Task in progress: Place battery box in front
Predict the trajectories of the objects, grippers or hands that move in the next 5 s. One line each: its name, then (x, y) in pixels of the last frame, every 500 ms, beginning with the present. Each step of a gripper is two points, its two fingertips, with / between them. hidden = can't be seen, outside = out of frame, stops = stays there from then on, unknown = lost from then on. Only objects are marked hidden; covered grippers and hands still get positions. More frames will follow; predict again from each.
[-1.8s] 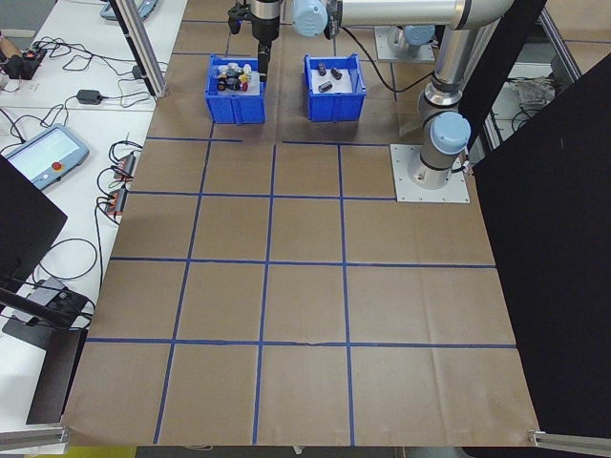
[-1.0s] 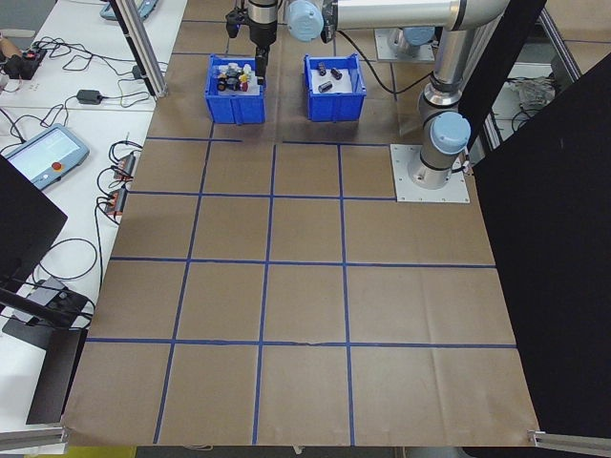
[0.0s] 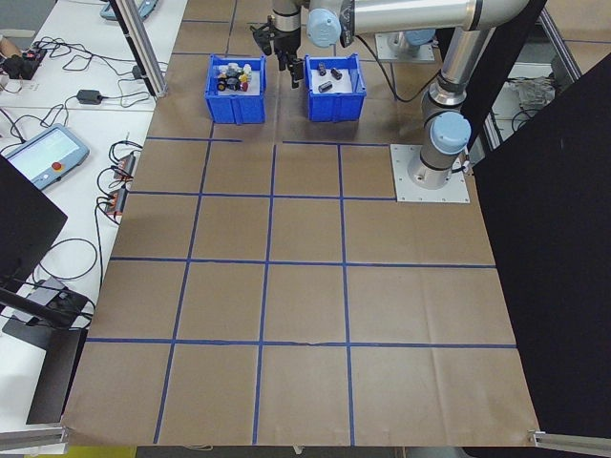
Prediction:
blue bin with black batteries: (335, 89) (335, 89) (335, 89) (335, 89) (335, 89) (335, 89) (335, 89) (331, 90) (323, 91) (315, 93) (271, 95)
blue bin with colored buttons: (236, 90) (236, 90) (236, 90) (236, 90) (236, 90) (236, 90) (236, 90) (233, 80) (228, 63) (223, 45) (235, 18)
left gripper: (296, 88)/(283, 71) (323, 81)/(303, 69) (350, 74)/(323, 67) (359, 74)/(330, 69) (363, 75)/(334, 71) (365, 77)/(338, 74) (359, 80)/(343, 77) (353, 82)/(344, 79) (348, 83)/(342, 81) (343, 84)/(339, 82) (301, 89)/(297, 87)
right gripper: outside outside (260, 32)/(287, 33) (256, 45)/(284, 46) (251, 62)/(279, 63) (248, 75)/(274, 76) (252, 79)/(271, 80) (252, 71)/(265, 71) (250, 52)/(259, 52) (247, 33)/(252, 33) outside

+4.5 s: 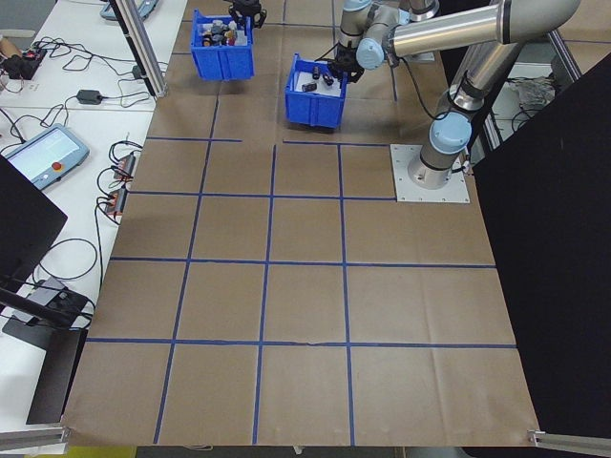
blue bin with black batteries: (316, 93) (272, 95) (240, 94) (235, 86) (233, 81) (234, 84) stops
blue bin with colored buttons: (222, 46) (235, 19) (251, 0) (273, 1) (287, 4) (301, 19) (314, 34) (321, 49) (324, 62) (326, 67) (328, 72)
left gripper: (344, 84)/(340, 82) (302, 88)/(298, 87) (271, 89)/(267, 87) (263, 81)/(259, 78) (261, 76)/(256, 73) (271, 78)/(260, 71) (281, 79)/(263, 68) (278, 77)/(264, 63) (265, 73)/(264, 55) stops
right gripper: (247, 33)/(252, 33) outside outside outside outside outside (342, 31)/(347, 31) (344, 37)/(348, 37) (347, 50)/(352, 50) (349, 54)/(354, 54) (350, 58)/(355, 58)

